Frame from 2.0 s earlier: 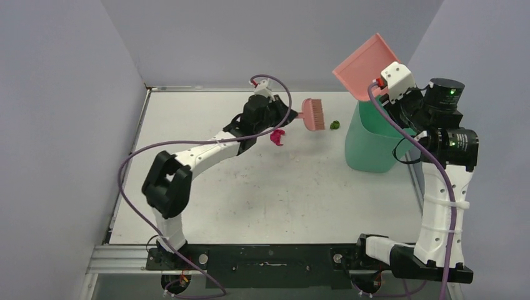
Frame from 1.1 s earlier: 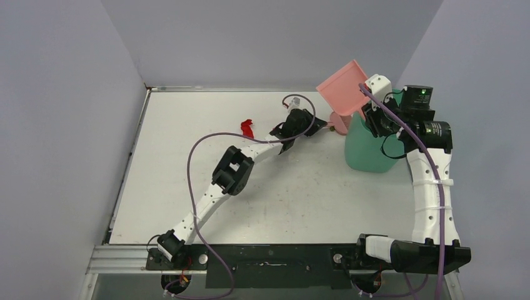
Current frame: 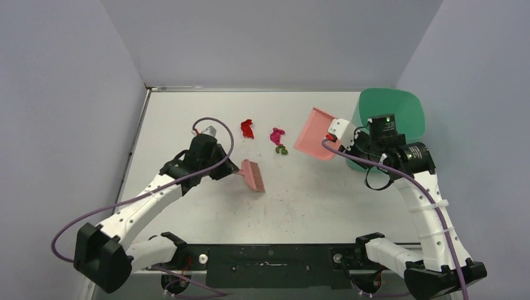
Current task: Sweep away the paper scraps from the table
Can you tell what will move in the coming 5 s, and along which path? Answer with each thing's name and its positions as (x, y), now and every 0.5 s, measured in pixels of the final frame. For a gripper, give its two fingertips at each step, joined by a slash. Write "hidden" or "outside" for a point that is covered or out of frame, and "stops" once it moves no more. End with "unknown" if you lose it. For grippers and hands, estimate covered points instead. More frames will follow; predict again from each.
pink hand brush: (251, 176) (230, 135) (231, 123) (240, 119) (258, 122) (287, 136) (298, 156) (265, 144) (229, 158) (257, 165) (269, 160)
pink dustpan: (320, 136) (308, 166) (310, 175) (304, 171) (300, 164) (299, 166) (312, 181) (315, 187) (312, 190) (296, 191) (287, 191)
red paper scrap: (247, 128) (247, 128) (247, 128) (248, 129) (259, 135) (284, 152) (301, 178) (304, 185) (301, 189) (286, 190) (288, 193)
magenta paper scrap: (277, 136) (277, 136) (277, 136) (277, 136) (278, 137) (288, 147) (307, 171) (310, 173) (306, 178) (289, 180) (287, 183)
green paper scrap: (282, 150) (282, 150) (282, 150) (282, 150) (282, 151) (286, 156) (304, 184) (306, 191) (303, 195) (288, 196) (282, 196)
robot's left gripper: (236, 170)/(238, 169) (221, 133)/(224, 133) (230, 110)/(232, 110) (244, 108)/(246, 110) (262, 114)/(263, 115) (277, 135)/(279, 136) (285, 155)/(287, 155) (255, 146)/(257, 146) (225, 152)/(227, 153) (248, 160)/(250, 161) (259, 158)/(262, 159)
robot's right gripper: (353, 155)/(357, 148) (342, 177)/(344, 170) (338, 181)/(340, 175) (330, 181)/(333, 176) (323, 173)/(326, 169) (323, 175)/(326, 171) (338, 190)/(341, 185) (342, 196)/(345, 190) (340, 198)/(342, 192) (324, 200)/(326, 194) (313, 199)/(314, 194)

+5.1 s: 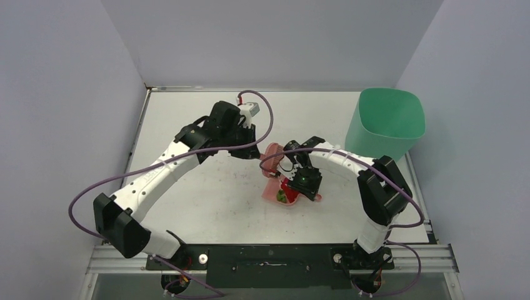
pink hand brush: (270, 158) (261, 152) (239, 173) (235, 181) (239, 185) (242, 187) (243, 188) (243, 188) (242, 184) (236, 161) (235, 145)
pink dustpan: (285, 191) (284, 182) (289, 166) (293, 136) (321, 102) (372, 88) (403, 95) (419, 101) (425, 98) (386, 113) (347, 123)
green plastic bin: (383, 130) (383, 130) (383, 130) (383, 130) (383, 130) (383, 130) (383, 130) (383, 130) (383, 130) (372, 129) (346, 129)
red paper scrap: (289, 193) (289, 185) (295, 172) (300, 144) (327, 114) (375, 102) (401, 106) hidden hidden hidden hidden
magenta paper scrap: (287, 183) (288, 175) (295, 162) (302, 135) (331, 103) (373, 90) hidden hidden hidden hidden hidden
green paper scrap: (282, 196) (281, 189) (289, 177) (293, 149) (319, 116) (366, 101) (393, 105) hidden hidden hidden hidden
robot's left gripper: (258, 155)/(260, 155) (241, 148)/(243, 148) (219, 179)/(222, 179) (220, 185)/(223, 186) (223, 187)/(226, 187) (226, 189)/(228, 190) (226, 190)/(228, 191) (226, 191)/(228, 192) (226, 191)/(228, 192) (219, 164)/(221, 165) (219, 152)/(221, 153)
robot's right gripper: (313, 199)/(315, 194) (313, 194)/(315, 188) (321, 184)/(323, 178) (322, 157)/(324, 151) (347, 130)/(352, 125) (393, 121)/(400, 117) (435, 120)/(442, 114) (455, 114)/(457, 106) (462, 108)/(464, 100) (419, 121)/(419, 114) (358, 133)/(356, 126)

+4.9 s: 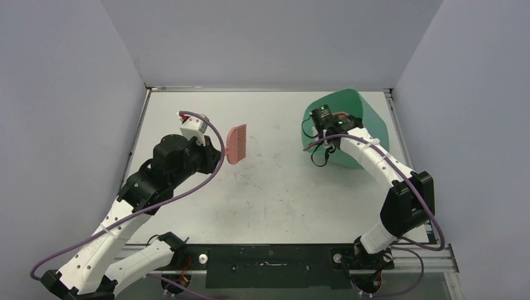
pink hand brush: (235, 145) (234, 143) (247, 151) (253, 155) (252, 157) (247, 157) (242, 153) (241, 148) (242, 152) (257, 170) (256, 189)
pink dustpan: (346, 123) (348, 126) (379, 128) (380, 133) (355, 140) (335, 146) (325, 150) stops
green plastic bin: (345, 129) (348, 130) (383, 140) (383, 136) (360, 137) (340, 140) (332, 143) stops
robot's left gripper: (219, 152)/(222, 153) (218, 152)/(220, 153) (232, 156)/(235, 156) (238, 158)/(240, 159) (237, 159)/(240, 159) (229, 161)/(232, 162) (225, 160)/(228, 161) (222, 153)/(225, 154) (227, 169)/(229, 169) (239, 185)/(241, 184) (237, 195)/(239, 194)
robot's right gripper: (367, 131)/(366, 125) (370, 134)/(370, 127) (409, 141)/(412, 135) (403, 146)/(406, 140) (363, 145)/(365, 139) (314, 144)/(314, 142) (308, 127)/(309, 125) (334, 120)/(335, 117) (336, 135)/(342, 125) (348, 137)/(360, 124) (366, 128)/(391, 113)

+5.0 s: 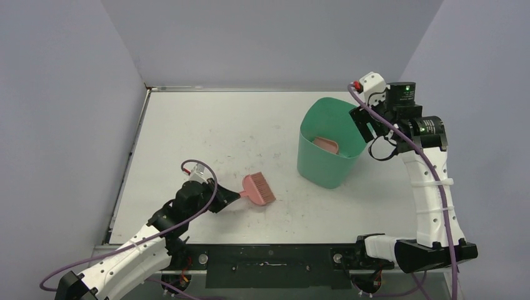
pink dustpan: (325, 150) (325, 150) (325, 150) (325, 150) (325, 150) (318, 150) (318, 150) (319, 151) (320, 155) (303, 182) (304, 184)
green plastic bin: (333, 143) (333, 143) (333, 143) (333, 143) (333, 143) (325, 143) (325, 143) (327, 143) (330, 149) (315, 184) (312, 193)
robot's left gripper: (237, 196)/(239, 194) (223, 205)/(233, 201) (218, 170)/(232, 169) (274, 118)/(290, 122) (310, 110)/(322, 114) (308, 122)/(320, 128) (293, 97)/(308, 103) (297, 117)/(300, 119) (306, 126)/(307, 127) (303, 155)/(304, 157) (299, 175)/(300, 176)
robot's right gripper: (366, 128)/(392, 113) (374, 136)/(402, 128) (365, 131)/(392, 129) (356, 141)/(376, 139) (355, 143)/(377, 139) (357, 146)/(380, 141) (357, 149)/(380, 143) (360, 155)/(383, 141) (359, 148)/(374, 134) (347, 179)/(355, 170) (341, 200)/(351, 186)

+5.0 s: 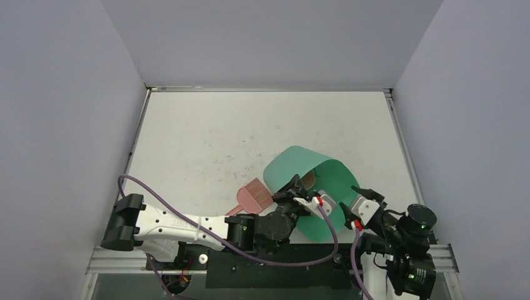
pink dustpan: (304, 184) (298, 179) (300, 170) (306, 154) (309, 144) (304, 148) (305, 145) (305, 127) (331, 101) (324, 141) (307, 184)
green plastic bin: (312, 193) (309, 186) (309, 177) (313, 159) (317, 147) (321, 153) (321, 152) (312, 136) (291, 120) (281, 118) (282, 125)
red paper scrap: hidden hidden hidden hidden hidden hidden hidden (297, 153) (293, 144) hidden hidden
robot's left gripper: (298, 174)/(300, 175) (284, 161)/(285, 162) (286, 156)/(288, 156) (293, 135)/(294, 135) (290, 132)/(292, 133) (284, 141)/(285, 142) (284, 142)/(286, 142) (278, 134)/(280, 134) (258, 108)/(260, 108) (238, 102)/(239, 102) (248, 110)/(250, 109)
robot's right gripper: (341, 200)/(351, 186) (340, 193)/(348, 178) (344, 182)/(351, 167) (336, 147)/(342, 135) (312, 171)/(318, 159) (309, 169)/(322, 153) (316, 163)/(322, 157) (317, 152)/(322, 146) (343, 123)/(351, 115) (334, 187)/(335, 178) (321, 207)/(321, 200)

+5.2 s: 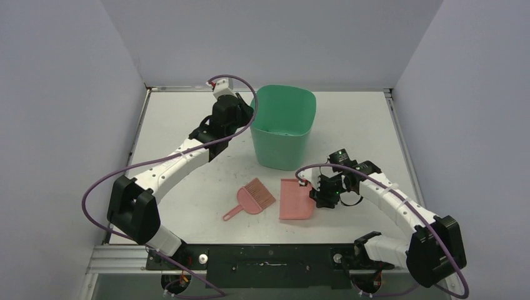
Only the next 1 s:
robot's left gripper: (249, 109)/(252, 108) (240, 104)/(253, 100) (199, 136)/(226, 138)
robot's right gripper: (317, 205)/(317, 198) (321, 201)/(328, 180) (342, 158)/(366, 149)

